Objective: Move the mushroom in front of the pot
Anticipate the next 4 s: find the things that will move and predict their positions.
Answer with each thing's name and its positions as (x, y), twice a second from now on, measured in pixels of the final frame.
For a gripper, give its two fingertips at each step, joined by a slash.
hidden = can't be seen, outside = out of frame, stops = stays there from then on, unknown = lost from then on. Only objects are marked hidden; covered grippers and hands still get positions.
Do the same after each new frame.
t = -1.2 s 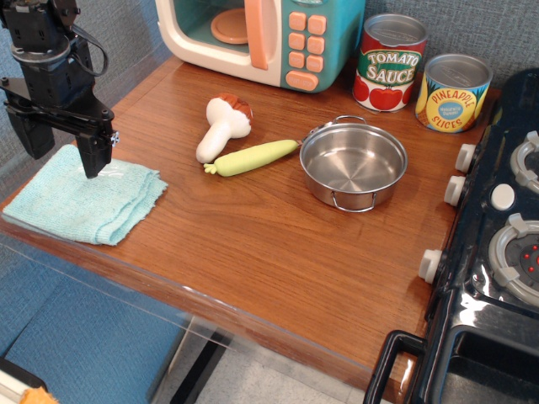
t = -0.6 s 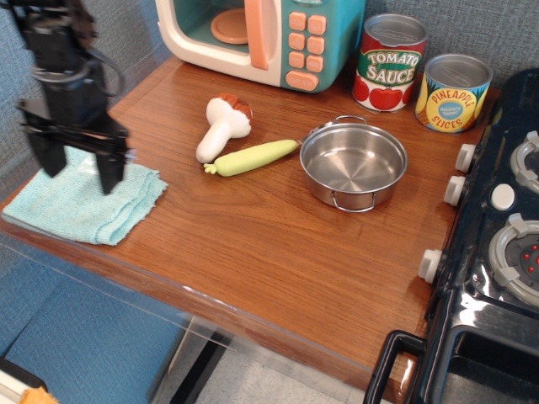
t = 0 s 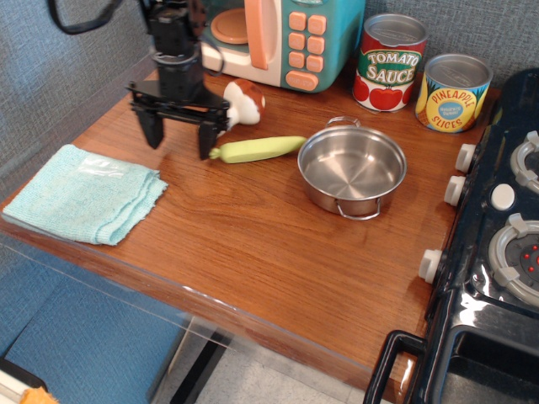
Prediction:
toy mushroom: (235, 108) (230, 107) (230, 107) (229, 107) (220, 109) (235, 148) (277, 222) (294, 264) (294, 274)
green-handled utensil: (269, 147) (283, 146) (284, 148) (285, 151) stops
black robot gripper: (154, 146)/(205, 158) (173, 143)/(221, 153) (182, 129)/(225, 139) (192, 122)/(225, 131) (187, 126)/(207, 133) (195, 158)/(213, 168) (238, 234)/(255, 247) (258, 263)/(293, 286) (236, 245)/(291, 274)

